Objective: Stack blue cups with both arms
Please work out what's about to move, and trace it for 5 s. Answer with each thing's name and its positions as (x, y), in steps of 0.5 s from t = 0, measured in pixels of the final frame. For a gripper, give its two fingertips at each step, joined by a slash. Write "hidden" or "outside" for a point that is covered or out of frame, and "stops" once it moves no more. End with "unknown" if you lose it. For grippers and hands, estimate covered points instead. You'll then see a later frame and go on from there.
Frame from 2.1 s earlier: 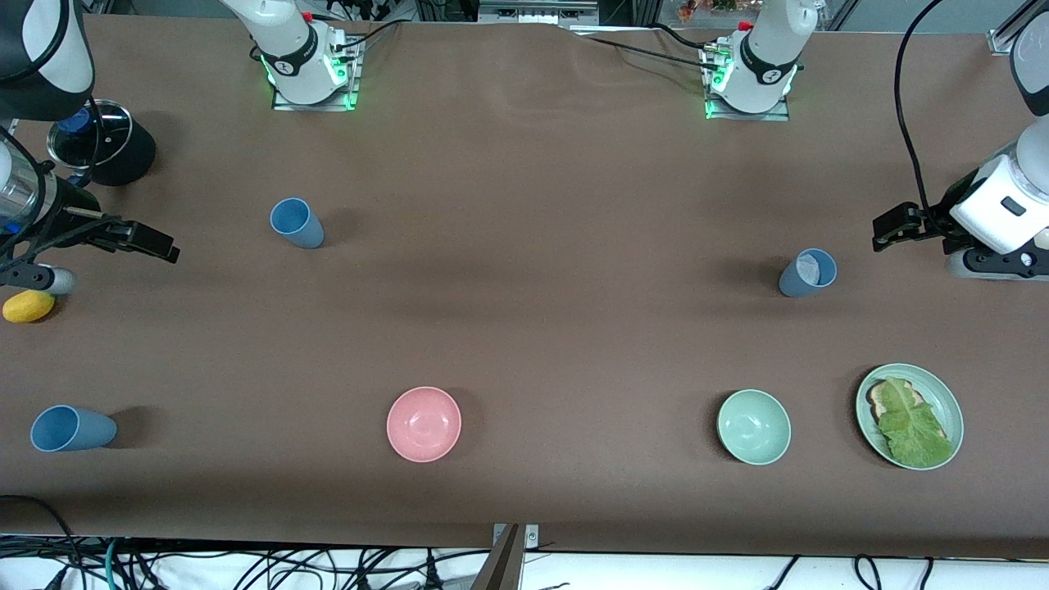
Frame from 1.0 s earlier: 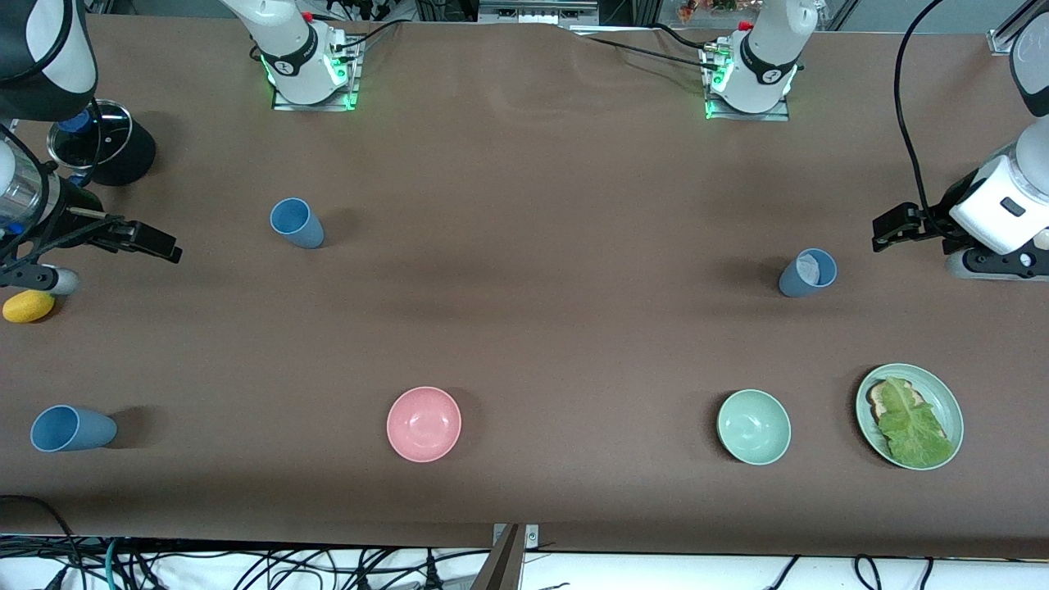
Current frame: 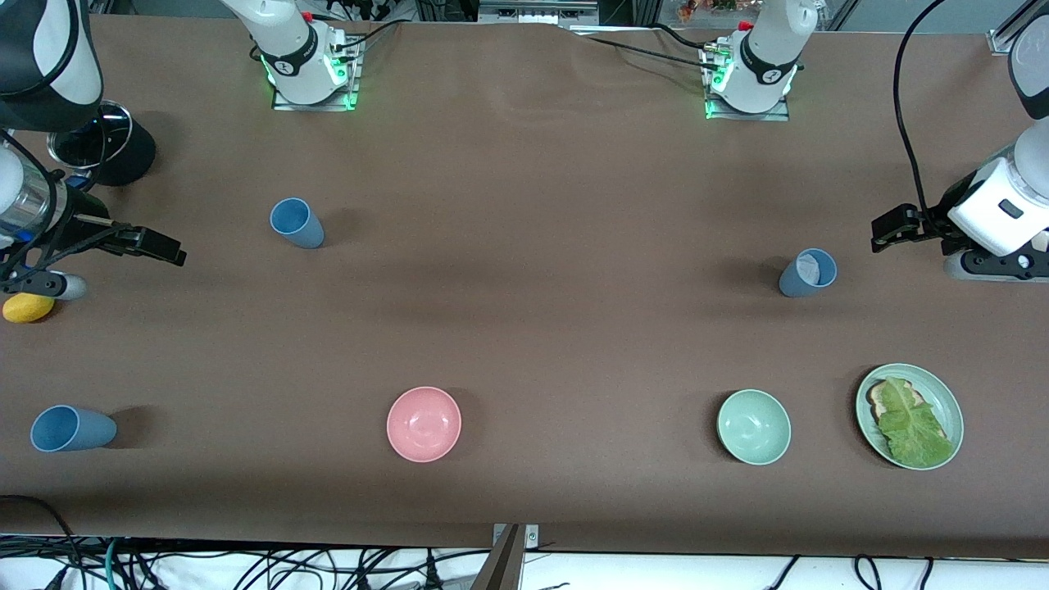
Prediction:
left gripper: (184, 262)/(185, 254) (184, 264)/(187, 254) (184, 264)/(187, 254) (184, 265)/(187, 255) (185, 265)/(187, 256) (186, 265)/(189, 256) (194, 267)/(196, 258) (217, 278)/(218, 268) (238, 276)/(240, 266) (255, 264)/(255, 254) (268, 253)/(268, 241)

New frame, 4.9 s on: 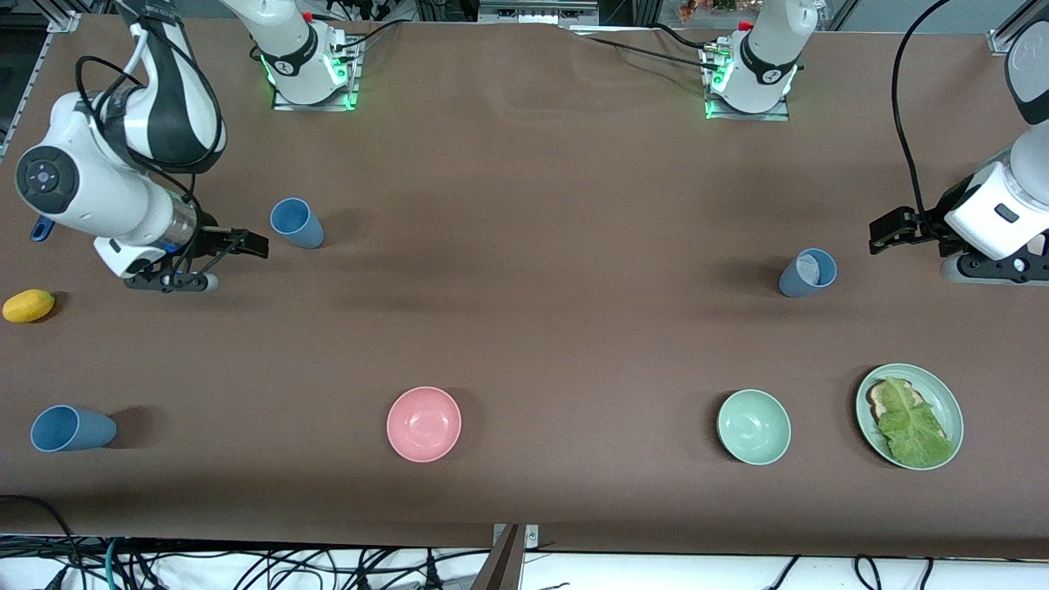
left gripper: (267, 256)/(267, 244) (272, 243)/(272, 232) (276, 231)/(277, 219) (277, 220)/(277, 208) (271, 220)/(273, 208) (276, 220)/(278, 208) (290, 220)/(292, 210) (280, 220)/(282, 208) (270, 220)/(272, 208) (274, 221)/(276, 210) (284, 222)/(286, 211)

